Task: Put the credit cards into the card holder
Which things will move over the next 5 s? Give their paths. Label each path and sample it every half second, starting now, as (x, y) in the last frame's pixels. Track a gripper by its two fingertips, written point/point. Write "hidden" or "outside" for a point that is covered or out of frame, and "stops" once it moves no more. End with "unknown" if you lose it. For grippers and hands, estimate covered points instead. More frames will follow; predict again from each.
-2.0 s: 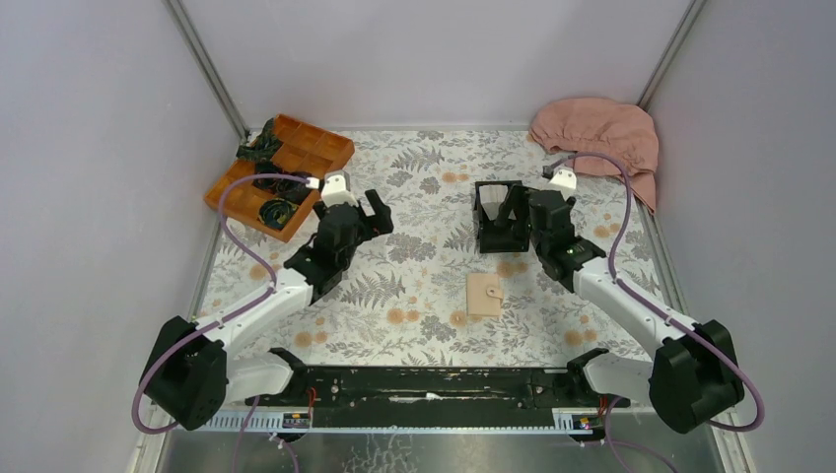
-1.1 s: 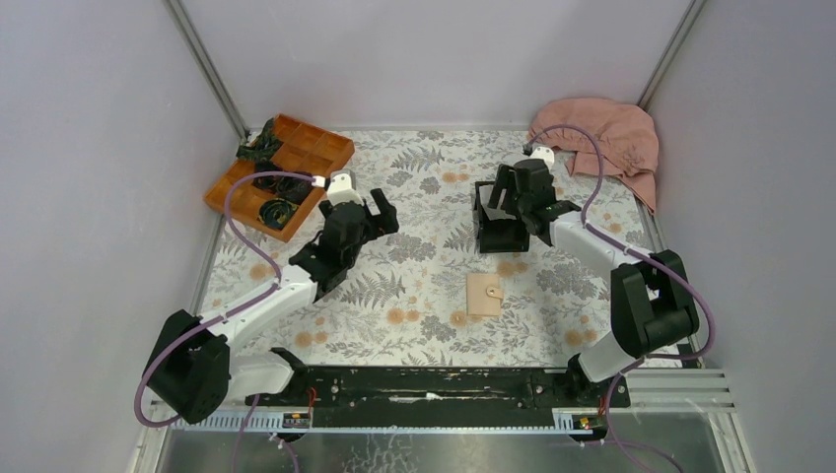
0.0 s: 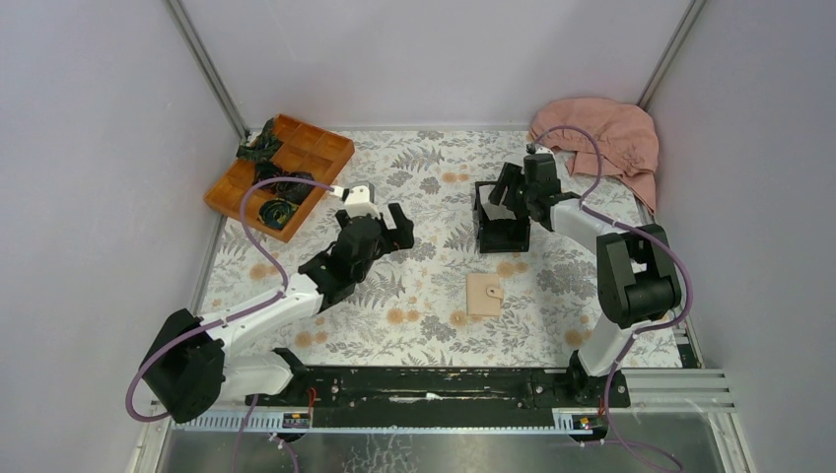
robot's right gripper: (491, 196)/(512, 202) (493, 195)/(505, 199) (490, 193)/(505, 198) (485, 188)/(498, 192) (484, 191)/(496, 195) (485, 184)/(498, 187) (490, 214)/(507, 217) (492, 220)/(505, 220) (494, 216)/(503, 216) stops

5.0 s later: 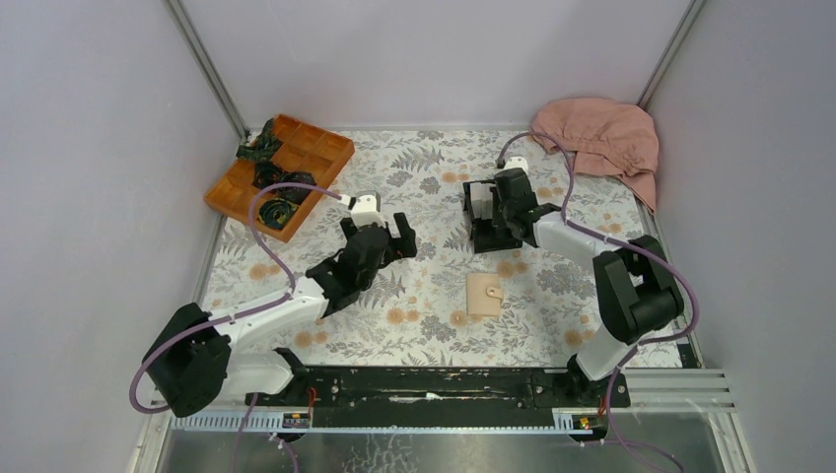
gold card with black stripe: hidden (507, 193) (493, 213) (460, 238) (454, 242) (448, 247) (441, 251) (439, 248) (430, 235) (426, 220) (429, 228)
robot's left gripper: (377, 232)/(412, 229) (381, 233)/(415, 231) (398, 231)/(431, 231) (409, 218)/(436, 210) (417, 233)/(443, 221) (425, 243)/(446, 228) (427, 240)/(439, 230) (436, 235)/(436, 235) (424, 217)/(424, 217) (421, 202)/(421, 202) (426, 210)/(426, 210)
robot's right gripper: (500, 213)/(500, 213) (509, 205)/(509, 205) (502, 222)/(502, 222) (471, 258)/(471, 258) (466, 260)/(466, 260) (453, 263)/(453, 263) (451, 264)/(451, 264) (450, 265)/(450, 265) (454, 259)/(477, 248) (465, 220)/(495, 211) (464, 217)/(489, 210)

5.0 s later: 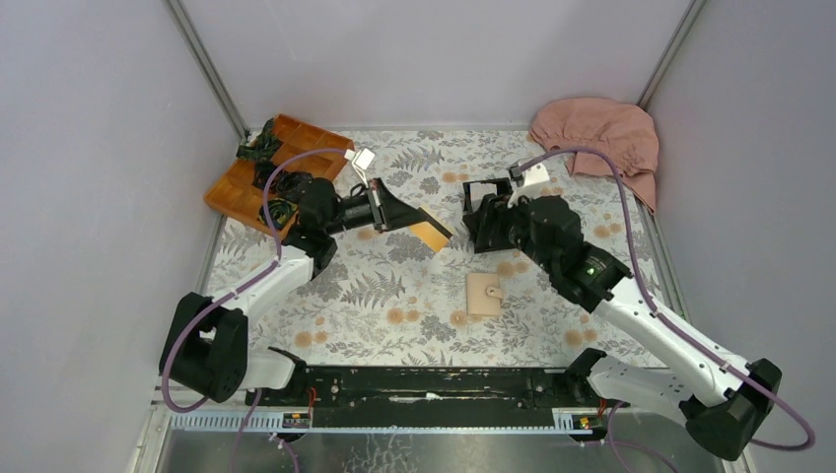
gold card with black stripe: (430, 229) (433, 236) (434, 240) (440, 240) (444, 244) (445, 243) (445, 242) (445, 240) (444, 235) (441, 228) (438, 223)
robot's left gripper: (425, 210)/(425, 210) (428, 214)/(428, 214) (430, 218)/(430, 218) (443, 217)/(443, 217) (445, 226)/(445, 226) (445, 226)/(445, 226) (446, 224)/(446, 224) (448, 219)/(449, 219) (429, 204)/(432, 203) (425, 212)/(425, 212) (424, 211)/(424, 211)
robot's right gripper: (465, 216)/(489, 210) (458, 221)/(471, 218) (451, 230)/(460, 227) (450, 233)/(457, 231) (458, 230)/(466, 228) (456, 235)/(463, 233) (455, 242)/(461, 240) (456, 242)/(457, 242) (454, 239)/(454, 239) (452, 232)/(452, 232) (450, 228)/(450, 228)

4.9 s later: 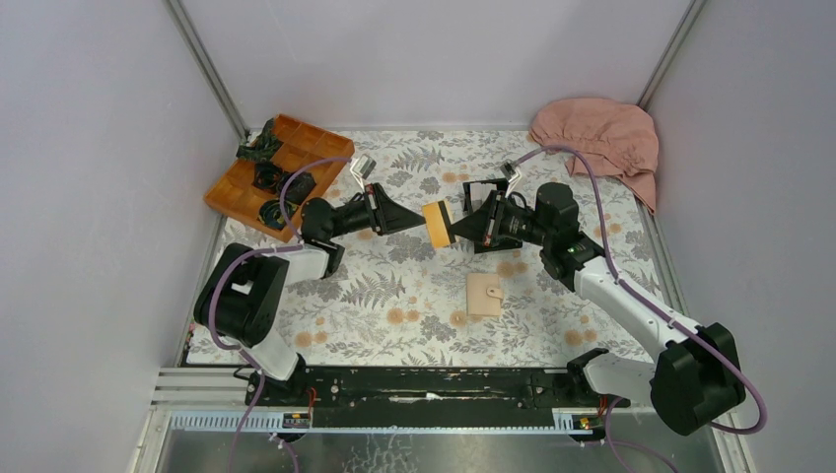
gold card with black stripe: (438, 223) (438, 224) (438, 225) (439, 225) (439, 226) (439, 226) (439, 226) (440, 226) (442, 228) (446, 228) (456, 220)
robot's left gripper: (424, 211)/(424, 211) (423, 210)/(423, 210) (423, 211)/(423, 211) (424, 212)/(424, 212) (424, 213)/(424, 213) (424, 213)/(424, 213) (424, 213)/(424, 213) (425, 214)/(425, 214) (428, 217)/(428, 217) (432, 213)/(432, 213) (444, 202)/(444, 202)

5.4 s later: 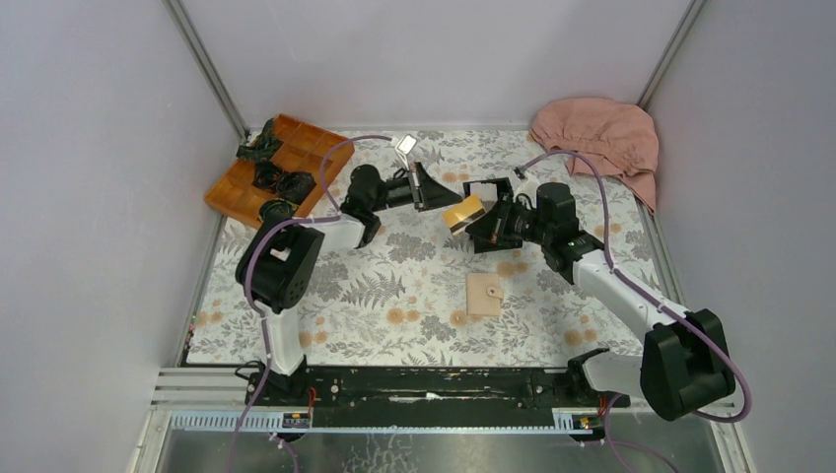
gold card with black stripe: (464, 214) (437, 210) (426, 200) (425, 199) (425, 199) hidden hidden hidden hidden hidden hidden
gold credit card: hidden (421, 216) (395, 235) stops
robot's left gripper: (460, 191)/(460, 191) (486, 194)/(486, 194) (467, 190)/(467, 190) (432, 193)/(439, 190) (398, 217)/(413, 211) (412, 198)/(428, 193) (432, 202)/(447, 198) (439, 201)/(454, 198) (446, 204)/(461, 201) stops
robot's right gripper: (467, 228)/(467, 228) (491, 209)/(491, 209) (496, 204)/(498, 205) (501, 198)/(511, 200) (496, 199)/(509, 200) (494, 198)/(507, 200) (491, 190)/(503, 194) (486, 190)/(497, 194) stops

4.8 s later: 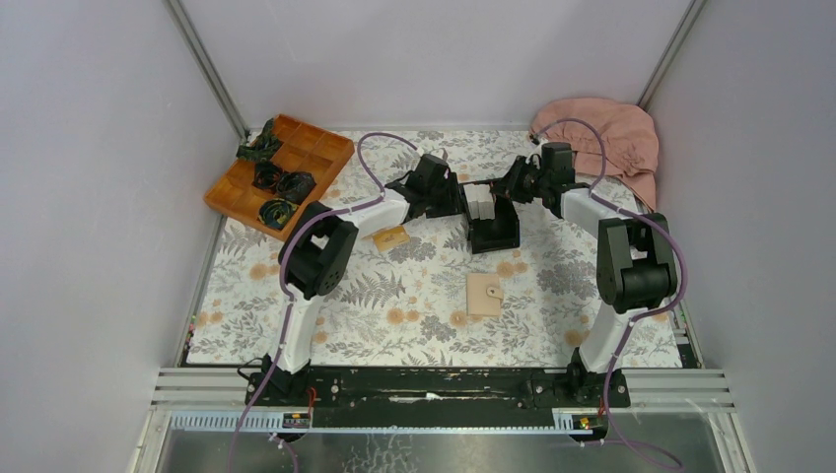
gold credit card: hidden (496, 197) (499, 200) (487, 224) (475, 249) (463, 273) (458, 277) (454, 279) (445, 261) (448, 253) (453, 251)
robot's left gripper: (446, 207)/(461, 204) (446, 207)/(461, 205) (437, 209)/(455, 206) (418, 216)/(438, 213) (435, 237)/(449, 241) (449, 252)/(458, 258) (454, 264)/(458, 267) (455, 269)/(455, 269) (442, 248)/(442, 248) (443, 237)/(443, 237) (450, 238)/(450, 238)
robot's right gripper: (491, 190)/(493, 190) (497, 191)/(498, 191) (500, 194)/(500, 194) (515, 189)/(515, 189) (495, 247)/(495, 247) (474, 264)/(474, 264) (465, 265)/(465, 265) (465, 265)/(465, 265) (469, 250)/(478, 248) (469, 257)/(477, 257) (465, 249)/(471, 250)

